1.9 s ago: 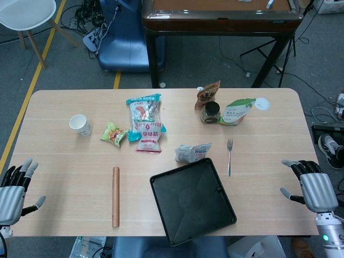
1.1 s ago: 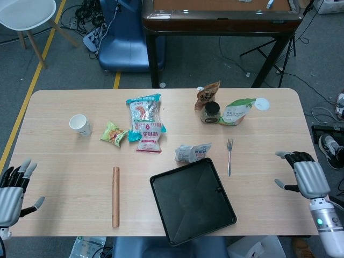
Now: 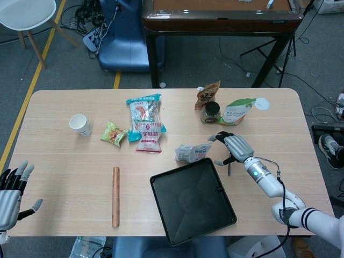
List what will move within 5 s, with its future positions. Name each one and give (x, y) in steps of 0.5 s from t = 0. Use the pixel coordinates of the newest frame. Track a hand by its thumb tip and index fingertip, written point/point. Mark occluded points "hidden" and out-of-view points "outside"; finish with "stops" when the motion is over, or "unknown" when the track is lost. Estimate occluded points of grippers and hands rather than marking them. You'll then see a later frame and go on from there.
white printed food bag: (192, 153) (192, 153) (191, 155) (190, 157) (189, 147) (188, 151) (189, 150) (195, 151) (201, 158) (207, 166) (210, 172)
right robot hand: (214, 162)/(208, 139) (204, 162)/(197, 140) (197, 163)/(191, 142) (194, 162)/(189, 144) (193, 157)/(189, 144) (191, 158)/(189, 144) (192, 155)/(192, 144) (202, 153)/(201, 141) (212, 158)/(207, 146) (219, 163)/(212, 153) (219, 166)/(212, 158)

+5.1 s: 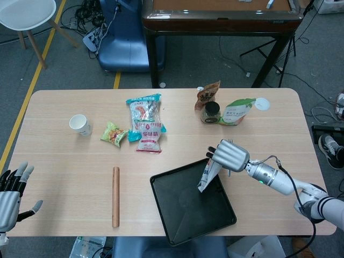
white printed food bag: (211, 173) (210, 175) (211, 169) (212, 171) (214, 170) (216, 168) (216, 167) (219, 156) (225, 148) (228, 148) (226, 150)
left robot hand: (42, 201)/(33, 167) (43, 201)/(35, 167) (44, 201)/(35, 167) (44, 201)/(35, 167) (44, 201)/(36, 167) (45, 201)/(36, 167) (45, 201)/(36, 168) (46, 202)/(38, 167) (48, 201)/(40, 167) (50, 201)/(42, 167) (50, 202)/(43, 168)
right robot hand: (219, 166)/(212, 159) (217, 169)/(210, 161) (222, 164)/(214, 156) (222, 165)/(214, 157) (223, 165)/(215, 157) (224, 163)/(217, 155) (223, 161)/(216, 154) (228, 157)/(224, 146) (234, 154)/(235, 142) (235, 155)/(241, 145) (233, 157)/(240, 148)

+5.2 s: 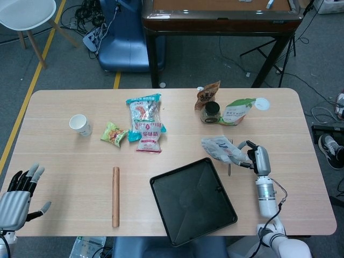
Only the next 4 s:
white printed food bag: (224, 150) (222, 155) (228, 164) (229, 168) (227, 174) (225, 174) (226, 174) (219, 178) (219, 178)
right robot hand: (231, 157)/(238, 149) (228, 163)/(236, 154) (230, 172)/(238, 162) (231, 176)/(238, 166) (231, 183)/(236, 169) (236, 186)/(241, 156) (255, 182)/(260, 159) (273, 182)/(279, 162) (284, 187)/(286, 173)

